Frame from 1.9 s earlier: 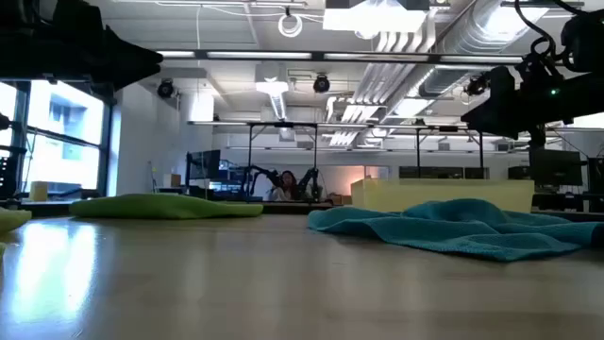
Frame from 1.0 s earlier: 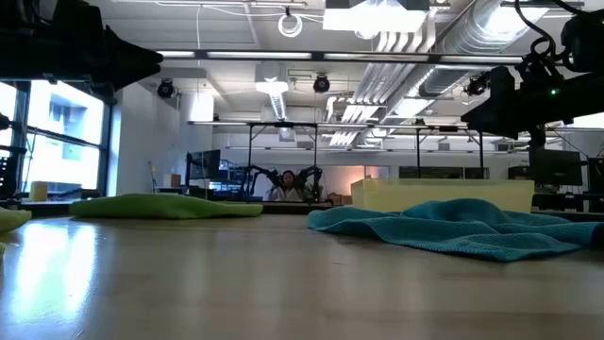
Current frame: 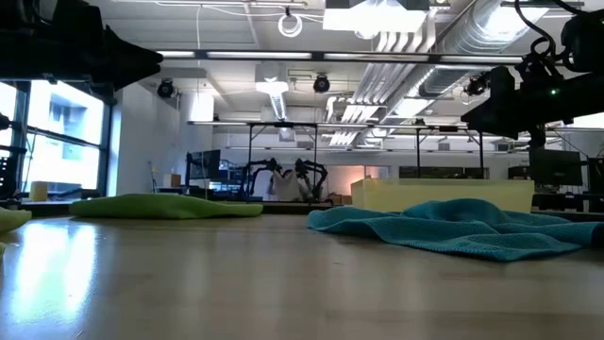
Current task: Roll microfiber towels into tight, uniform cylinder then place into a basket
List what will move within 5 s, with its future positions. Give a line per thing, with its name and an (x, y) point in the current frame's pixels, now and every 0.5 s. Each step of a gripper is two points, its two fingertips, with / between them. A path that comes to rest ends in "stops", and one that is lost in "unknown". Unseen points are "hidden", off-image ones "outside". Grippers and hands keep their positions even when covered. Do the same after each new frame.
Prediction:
green microfiber towel: (164, 207) (164, 207) (164, 207) (164, 207) (164, 207) (164, 207) (164, 207) (164, 207) (164, 207) (173, 207) (195, 209)
robot's left gripper: (160, 63)/(162, 54) (160, 63)/(162, 54) (160, 63)/(162, 54) (160, 63)/(162, 54) (160, 61)/(161, 46) (142, 14)/outside outside (229, 59)/(237, 51) (214, 150)/(225, 153) (196, 213)/(208, 216) (229, 221)/(239, 224)

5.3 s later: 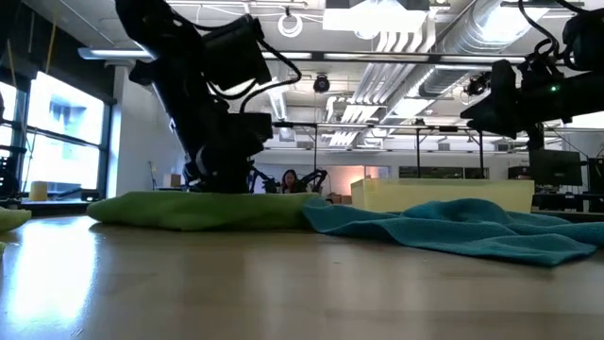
green microfiber towel: (210, 211) (225, 213) (225, 213) (260, 214) (289, 215) (290, 215) (293, 216) stops
teal microfiber towel: (462, 230) (470, 230) (470, 230) (480, 229) (489, 229) (496, 228) (532, 226) (551, 218) (547, 219) stops
robot's left gripper: (242, 222)/(250, 224) (280, 185)/(285, 181) (237, 189)/(243, 189) (237, 228)/(247, 231) (275, 218)/(287, 216) (300, 179)/(311, 174) (308, 128)/(314, 117) (270, 149)/(273, 146) (268, 149)/(268, 152) (250, 167)/(252, 170) (236, 181)/(236, 184)
robot's right gripper: (460, 116)/(466, 124) (458, 57)/(456, 68) (436, 47)/(435, 58) (394, 74)/(392, 84) (424, 135)/(417, 144) (471, 216)/(461, 220) outside/(597, 227) outside (522, 178)/(517, 177) (408, 164)/(414, 166) (412, 222)/(419, 219)

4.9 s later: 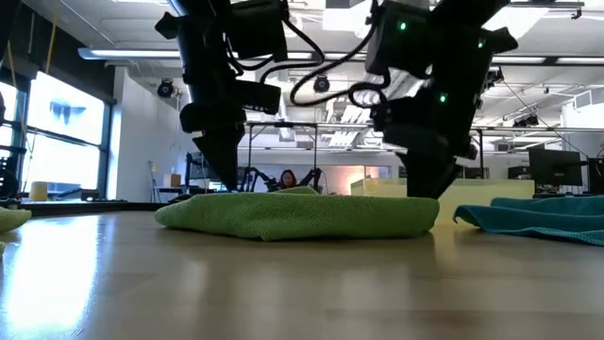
green microfiber towel: (296, 216) (297, 216) (300, 216) (323, 207) (327, 191) (318, 171) (309, 150) (343, 135) (382, 129) (404, 127) (429, 128)
robot's left gripper: (236, 181)/(236, 184) (236, 180)/(236, 184) (235, 180)/(234, 183) (272, 167)/(270, 170) (348, 108)/(344, 107) (366, 76)/(356, 78) (361, 68)/(347, 66) (376, 0)/outside outside outside (394, 83)/(400, 84)
robot's right gripper: (412, 215)/(419, 212) (414, 228)/(417, 225) (419, 207)/(419, 207) (417, 156)/(417, 156) (410, 130)/(410, 130) (369, 90)/(369, 90) (369, 8)/(369, 8) outside outside outside outside

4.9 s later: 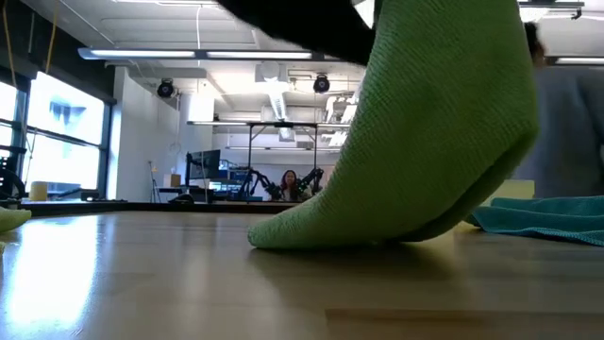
green microfiber towel: (429, 127) (429, 128) (432, 138) (363, 130) (303, 111) (274, 106) (240, 116) (189, 127) (174, 139) (197, 147) (195, 150)
robot's left gripper: (393, 63)/(398, 62) (390, 145)/(403, 149) (365, 139)/(365, 140) (262, 73)/(262, 73) (225, 13)/(225, 13) (207, 19)/(207, 19) (194, 36)/(194, 36) (186, 18)/(186, 18) (196, 35)/(196, 35) (210, 37)/(210, 37) (216, 31)/(216, 31)
robot's right gripper: outside outside outside outside (351, 7)/(351, 7) outside outside (319, 5)/(319, 5) (305, 32)/(305, 34) (277, 66)/(282, 72) (245, 77)/(253, 89)

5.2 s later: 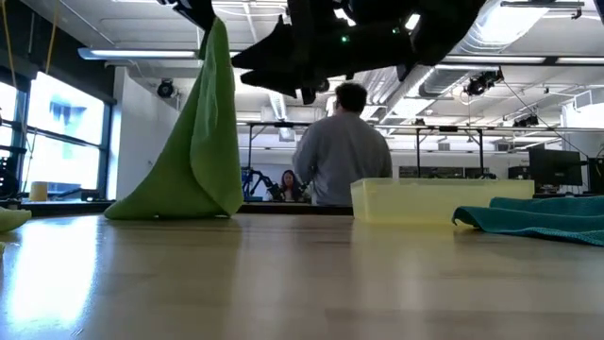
green microfiber towel: (194, 151) (199, 152) (204, 151) (210, 150) (215, 149) (222, 142) (237, 133) (252, 125) (246, 119) (244, 122) (239, 127)
robot's left gripper: (218, 33)/(218, 33) (224, 37)/(224, 37) (224, 36)/(224, 36) (234, 27)/(234, 27) (230, 30)/(230, 30) (206, 53)/(206, 53) (199, 56)/(199, 56) (195, 45)/(195, 45) (193, 39)/(193, 39) (194, 49)/(194, 49) (182, 14)/(182, 14)
robot's right gripper: (233, 62)/(241, 77) (222, 84)/(237, 96) (225, 95)/(241, 107) (221, 105)/(237, 117) (233, 119)/(235, 120) (251, 110)/(251, 110) (298, 30)/(298, 30) (308, 35)/(308, 35) (304, 40)/(304, 40) (297, 27)/(297, 27) (299, 12)/(299, 12)

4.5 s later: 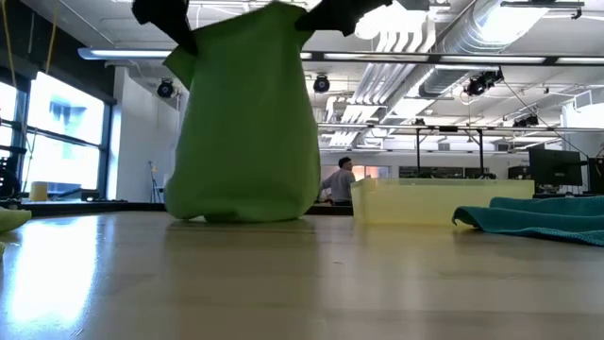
green microfiber towel: (244, 122) (239, 127) (232, 138) (223, 161) (222, 162) (205, 171) (184, 186) (180, 203) stops
robot's left gripper: (194, 49)/(194, 49) (182, 14)/(182, 14) (182, 67)/(182, 67) (112, 142)/(112, 142) (100, 102)/(100, 102) (95, 56)/(95, 56) (97, 133)/(97, 133) (118, 179)/(118, 179) (118, 189)/(118, 189) (128, 187)/(128, 187) (114, 179)/(114, 179)
robot's right gripper: (297, 27)/(297, 27) (299, 12)/(299, 12) (308, 95)/(308, 95) (327, 113)/(327, 113) (329, 113)/(329, 113) (331, 116)/(331, 116) (315, 141)/(315, 141) (297, 177)/(297, 177) (290, 174)/(290, 174) (280, 188)/(280, 188) (277, 184)/(277, 184)

